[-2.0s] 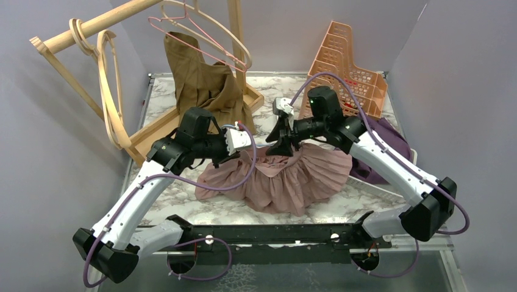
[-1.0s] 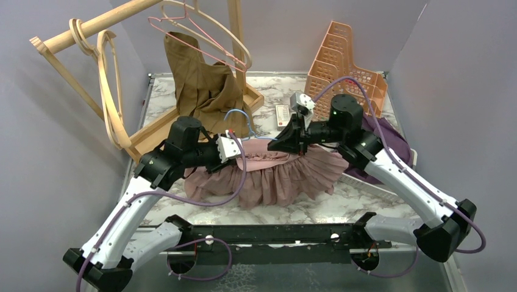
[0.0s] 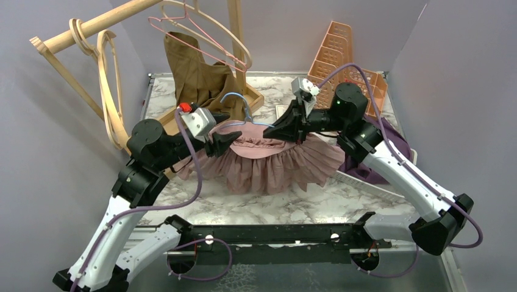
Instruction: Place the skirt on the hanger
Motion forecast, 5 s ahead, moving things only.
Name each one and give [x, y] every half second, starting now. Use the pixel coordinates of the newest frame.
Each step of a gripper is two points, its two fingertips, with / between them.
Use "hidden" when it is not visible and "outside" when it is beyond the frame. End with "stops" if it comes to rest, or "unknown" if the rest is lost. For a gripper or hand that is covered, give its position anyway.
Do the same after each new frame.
pink ruffled skirt: [260, 157] [249, 173] [249, 173] [246, 177] [240, 159] [208, 93] [174, 86] [166, 85] [168, 82] [181, 78] [193, 75]
blue wire hanger: [242, 121] [235, 131] [235, 143] [234, 144] [226, 113] [204, 45] [164, 39] [152, 38] [154, 35] [166, 32] [177, 29]
wooden hanger: [106, 85] [106, 85] [106, 85] [106, 85] [106, 85] [106, 85] [108, 84] [120, 77] [116, 80] [108, 83] [105, 86]
wooden hanger: [111, 83] [111, 83] [111, 83] [111, 83] [111, 83] [111, 83] [113, 82] [125, 75] [121, 77] [113, 82] [110, 84]
robot's left gripper: [232, 117]/[242, 131] [243, 136]/[243, 136] [241, 147]/[241, 147] [241, 149]/[241, 149] [212, 117]/[223, 131] [183, 123]/[198, 134] [205, 152]/[215, 165] [204, 158]/[214, 171] stops
robot's right gripper: [263, 134]/[263, 134] [257, 139]/[256, 130] [284, 152]/[286, 133] [277, 153]/[277, 152] [270, 138]/[270, 137] [238, 96]/[238, 96] [192, 79]/[193, 79] [181, 84]/[181, 84] [183, 79]/[184, 79] [196, 70]/[197, 69] [207, 63]/[219, 58]

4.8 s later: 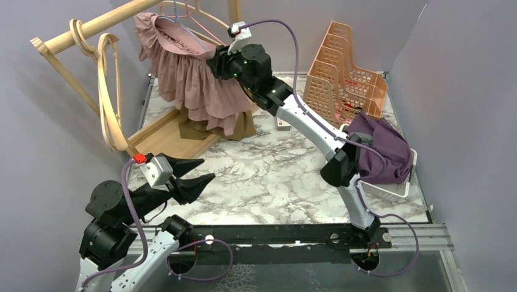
purple pleated skirt: [372, 150] [372, 150] [372, 150] [370, 152] [370, 150] [361, 131] [319, 133] [273, 171] [267, 173] [267, 170] [267, 167]
wooden hanger: [105, 86] [105, 86] [106, 85] [108, 84] [110, 83] [112, 81] stops
wooden hanger: [110, 85] [111, 84] [111, 83] [113, 82] [115, 81] [118, 80] stops
robot's left gripper: [206, 160]/[215, 172] [206, 156]/[217, 168] [223, 149]/[233, 159] [235, 140]/[245, 150] [235, 139]/[244, 149] [232, 134]/[242, 143] [223, 128]/[235, 136] [220, 139]/[232, 143] [250, 168]/[256, 171] [296, 207]/[302, 219] [291, 206]/[295, 221]
robot's right gripper: [206, 62]/[215, 59] [221, 60]/[234, 52] [299, 86]/[320, 85] [359, 128]/[379, 139] [359, 158]/[359, 158] [380, 83]/[380, 83] [323, 95]/[323, 95] [247, 151]/[250, 151] [272, 124]/[285, 125] [312, 140]/[324, 145] [317, 139]/[329, 145]

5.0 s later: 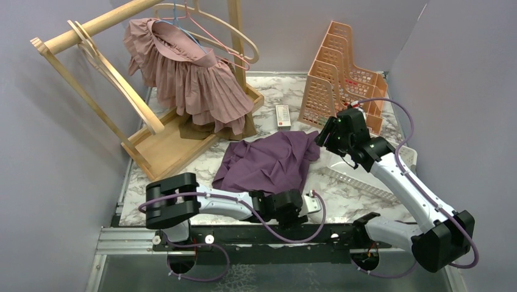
purple pleated skirt: [267, 167] [264, 166] [261, 165] [258, 164] [252, 162] [249, 153] [247, 144] [252, 165] [260, 186] stops
robot's left gripper: [291, 207]/[295, 221] [281, 196]/[281, 196] [264, 143]/[264, 143] [257, 127]/[257, 127] [251, 114]/[251, 114] [234, 106]/[234, 106] [187, 98]/[187, 98] [212, 143]/[212, 143] [214, 167]/[223, 168] [204, 156]/[216, 157] [214, 155]/[227, 157]
robot's right gripper: [317, 139]/[329, 145] [316, 140]/[329, 146] [303, 154]/[311, 153] [291, 148]/[298, 149] [287, 157]/[296, 159] [288, 137]/[288, 137] [322, 86]/[322, 86] [313, 137]/[313, 137] [303, 151]/[311, 152] [283, 97]/[292, 94] [251, 53]/[261, 49]

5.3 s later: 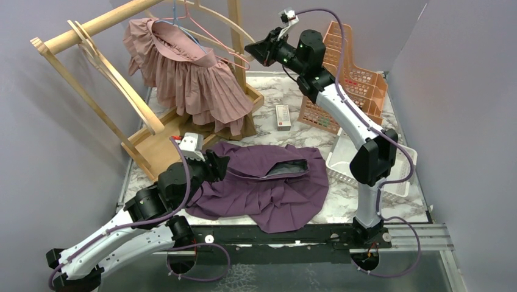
wooden hanger: [204, 25] [204, 23] [229, 53] [257, 86] [276, 123] [273, 145] [270, 159] [273, 154] [280, 153] [283, 154] [286, 156]
robot's left gripper: [216, 154]/[229, 156] [216, 154]/[229, 156] [215, 149]/[227, 152] [205, 118]/[232, 131] [228, 97]/[253, 125] [237, 125]/[246, 143] [239, 157]/[239, 157] [248, 159]/[249, 160] [257, 162]/[258, 163] [259, 164]/[260, 166] [246, 148]/[251, 169]
robot's right gripper: [246, 47]/[246, 47] [245, 46]/[246, 46] [270, 53]/[270, 53] [336, 96]/[336, 96] [338, 154]/[339, 153] [333, 169]/[333, 168] [327, 167]/[328, 165] [310, 157]/[315, 134] [285, 152]/[284, 135] [270, 157]/[270, 157] [277, 149]/[277, 149]

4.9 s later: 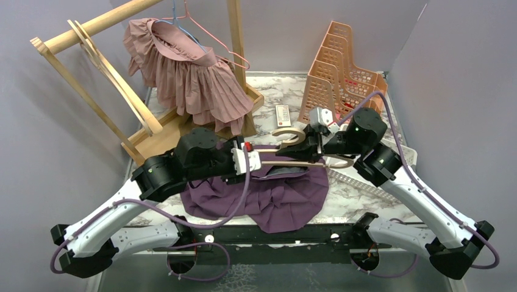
wooden hanger: [284, 155] [294, 161] [300, 177] [301, 174] [297, 172] [292, 171] [280, 171] [279, 170] [278, 171] [273, 171] [267, 161]
robot's left gripper: [250, 151]/[254, 170] [225, 146]/[241, 156] [218, 172]/[235, 171] [218, 181]/[232, 181] [220, 187]/[224, 187] [228, 176]/[228, 176] [264, 171]/[264, 171] [244, 153]/[262, 172] [246, 156]/[252, 174] [256, 175]/[256, 176] [244, 160]/[244, 161]
robot's right gripper: [276, 149]/[276, 148] [288, 156]/[288, 155] [289, 174]/[289, 174] [289, 169]/[289, 169] [287, 166]/[287, 166] [281, 169]/[281, 168] [269, 165]/[269, 165] [267, 163]/[267, 162] [267, 167]/[267, 167] [268, 173]/[267, 171] [288, 159]/[294, 144]

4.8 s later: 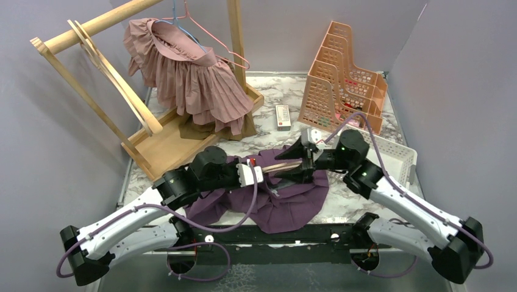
purple pleated skirt: [262, 190] [258, 189] [255, 188] [252, 184] [251, 181] [251, 176] [249, 167] [260, 183] [260, 181] [252, 179] [248, 177]
wooden hanger: [269, 169] [265, 151] [262, 141] [261, 144] [258, 145] [256, 141] [255, 135] [263, 160] [258, 162] [250, 156] [246, 152]
robot's left gripper: [251, 173]/[251, 175] [242, 152]/[243, 154] [242, 152]/[242, 153] [233, 155]/[234, 156] [226, 165]/[226, 167] [224, 161]/[224, 162] [240, 145]/[240, 147] [252, 172]/[252, 173] [249, 172]/[249, 173] [235, 163]/[236, 165] [227, 163]/[228, 165]
robot's right gripper: [275, 174]/[274, 158] [297, 154]/[306, 146] [295, 172]/[307, 172] [301, 147]/[301, 147] [310, 121]/[310, 122] [309, 124]/[310, 124] [295, 126]/[296, 125] [288, 148]/[291, 139] [292, 154]/[294, 140] [293, 154]/[293, 147] [289, 144]/[288, 130]

